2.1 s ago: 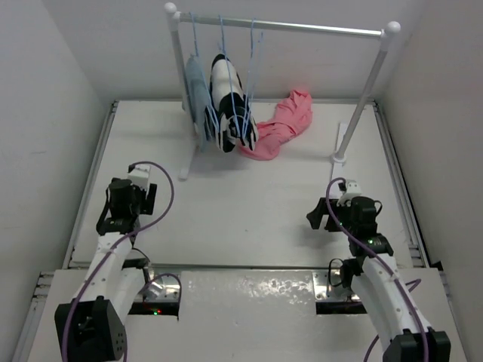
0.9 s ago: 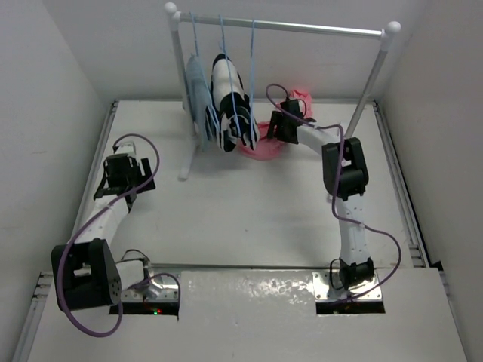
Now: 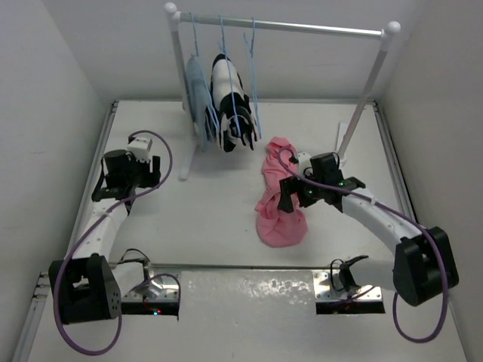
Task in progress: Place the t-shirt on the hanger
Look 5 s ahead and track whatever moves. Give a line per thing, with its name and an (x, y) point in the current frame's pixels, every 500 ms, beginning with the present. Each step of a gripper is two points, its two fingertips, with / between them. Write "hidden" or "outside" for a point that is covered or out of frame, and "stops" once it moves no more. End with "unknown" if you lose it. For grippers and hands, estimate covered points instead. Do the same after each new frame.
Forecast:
pink t-shirt: (281, 195) (281, 195) (281, 195) (281, 195) (281, 195) (281, 195) (276, 194) (272, 195) (272, 201) stops
robot's left gripper: (140, 170)/(159, 173) (138, 167)/(158, 171) (137, 167)/(157, 171) (153, 166)/(169, 174) (215, 200)/(214, 224) (268, 212)/(256, 235) (269, 225)/(269, 226) (223, 185)/(221, 188) (221, 174)/(214, 202) (212, 180)/(224, 205) (203, 191)/(217, 214)
robot's right gripper: (279, 206)/(299, 197) (295, 117)/(308, 110) (259, 61)/(282, 54) (313, 74)/(333, 72) (303, 191)/(317, 192) (293, 186)/(305, 187) (304, 190)/(304, 190) (295, 215)/(296, 215) (318, 173)/(333, 172) (285, 78)/(308, 65) (250, 68)/(270, 58)

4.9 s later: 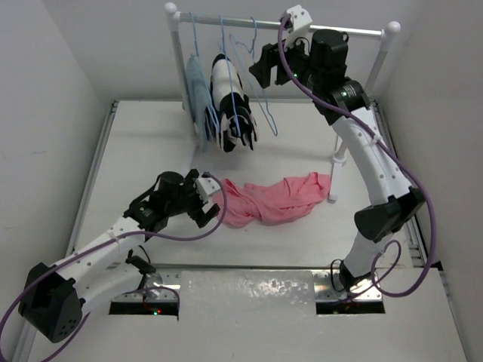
light blue wire hanger: (254, 77) (257, 73) (259, 71) (260, 65) (272, 81) (289, 110) (301, 143) (311, 177) (308, 187) (304, 192) (294, 205)
robot's left gripper: (204, 189)/(218, 212) (201, 192)/(215, 215) (199, 191)/(213, 214) (197, 192)/(212, 215) (195, 191)/(211, 213) (207, 172)/(225, 184) (211, 185)/(231, 188) (213, 186)/(227, 185) (216, 182)/(231, 181) (219, 180)/(228, 180) (220, 186)/(221, 186)
robot's right gripper: (252, 67)/(273, 56) (252, 66)/(263, 62) (258, 61)/(259, 61) (258, 56)/(258, 56) (269, 57)/(270, 57) (285, 96)/(286, 96) (302, 146)/(303, 146) (308, 165)/(309, 165) (306, 174)/(307, 174) (305, 175)/(306, 175) (291, 195)/(291, 194)

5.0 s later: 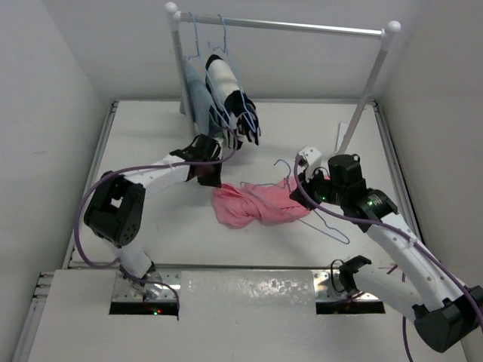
light blue wire hanger: (294, 205) (285, 205) (278, 199) (265, 198) (258, 200) (252, 200) (251, 204) (252, 205) (253, 204) (253, 202) (252, 199)
robot's left gripper: (220, 186)/(221, 186) (218, 187)/(219, 187) (222, 183)/(223, 184) (232, 181)/(233, 181) (231, 184)/(231, 185) (227, 183)/(229, 189) (210, 202)/(210, 206) (202, 176)/(205, 193) (221, 165)/(218, 183) (227, 188)/(225, 194) (226, 191)/(225, 194)
robot's right gripper: (291, 195)/(291, 194) (282, 193)/(282, 192) (278, 192)/(279, 191) (260, 201)/(261, 200) (255, 193)/(255, 193) (249, 202)/(249, 202) (247, 204)/(247, 204) (247, 209)/(247, 208) (248, 211)/(248, 211) (247, 213)/(248, 213) (244, 209)/(244, 209)

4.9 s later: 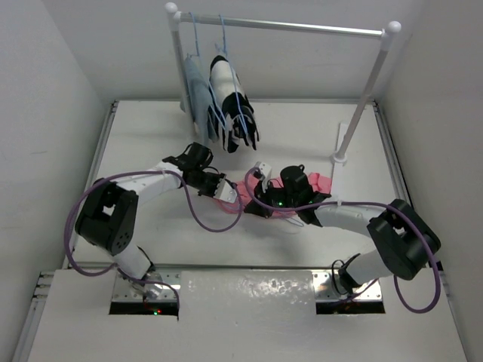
pink t-shirt: (272, 195) (270, 195) (265, 194) (261, 194) (258, 194) (258, 194) (258, 194) (257, 194) (254, 195) (251, 196) (251, 198)
light blue wire hanger: (252, 199) (249, 199) (245, 193) (240, 187) (238, 179) (240, 175) (240, 174) (238, 175) (236, 180) (232, 184) (231, 191)
robot's left gripper: (226, 192)/(225, 194) (229, 192)/(228, 196) (232, 191)/(231, 194) (224, 205)/(223, 207) (227, 188)/(227, 190) (232, 186)/(233, 188) (230, 185)/(231, 186) (229, 183)/(229, 185) (223, 186)/(224, 187) (219, 188)/(219, 190) (216, 191)/(216, 193)
robot's right gripper: (244, 209)/(244, 209) (244, 208)/(244, 207) (244, 205)/(244, 205) (252, 206)/(265, 184) (279, 165)/(285, 162) (254, 206)/(260, 202) (250, 204)/(255, 201) (249, 208)/(258, 203) (262, 203)/(262, 203) (274, 202)/(274, 202) (274, 220)/(285, 217)

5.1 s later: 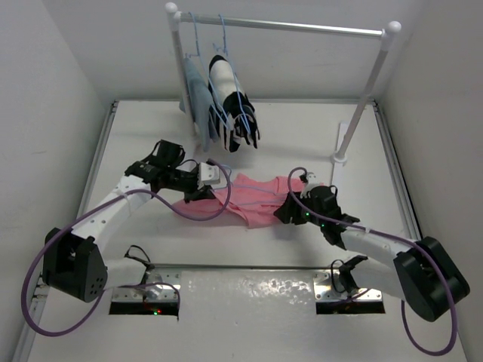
light blue wire hanger: (230, 192) (235, 188) (235, 191) (229, 192) (230, 190) (232, 186) (232, 183) (232, 183) (235, 184) (238, 188) (238, 191)
robot's left gripper: (215, 195)/(215, 197) (217, 188)/(218, 190) (216, 190)/(216, 192) (205, 194)/(205, 196) (210, 197)/(210, 199) (214, 183)/(214, 185) (216, 183)/(216, 184) (216, 183)/(216, 185) (216, 184)/(217, 185) (215, 194)/(215, 196) (216, 195)/(216, 197)
robot's right gripper: (275, 212)/(285, 212) (280, 203)/(289, 208) (296, 206)/(296, 206) (313, 184)/(314, 184) (306, 180)/(316, 182) (293, 179)/(308, 175) (258, 207)/(269, 201) (257, 203)/(269, 198) (267, 201)/(268, 201) (290, 193)/(290, 193) (299, 190)/(299, 190)

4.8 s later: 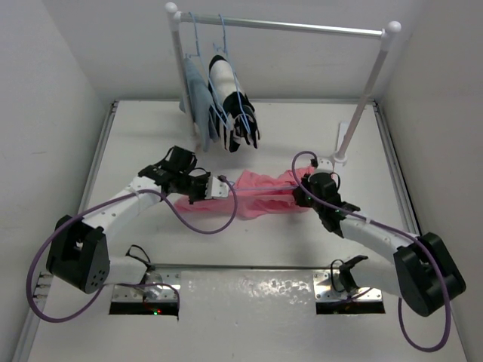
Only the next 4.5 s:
pink t-shirt: (254, 194) (255, 194) (254, 195) (254, 195) (254, 195) (248, 200) (256, 199) (274, 199) (308, 181) (332, 156)
light blue wire hanger: (238, 191) (239, 192) (241, 190) (243, 189) (243, 190) (245, 190) (266, 186) (286, 181) (318, 149) (333, 106)
robot's left gripper: (215, 195)/(215, 197) (216, 195)/(216, 197) (216, 194)/(216, 196) (221, 194)/(221, 196) (224, 196)/(223, 197) (223, 179)/(223, 182) (211, 164)/(213, 190) (206, 158)/(212, 186) (206, 157)/(214, 184) (201, 154)/(211, 182)
robot's right gripper: (295, 191)/(296, 191) (300, 189)/(301, 189) (288, 185)/(289, 185) (263, 180)/(268, 174) (250, 194)/(253, 188) (254, 191)/(255, 190) (276, 185)/(276, 185) (290, 179)/(290, 179) (328, 158)/(329, 157) (337, 100)/(338, 99)

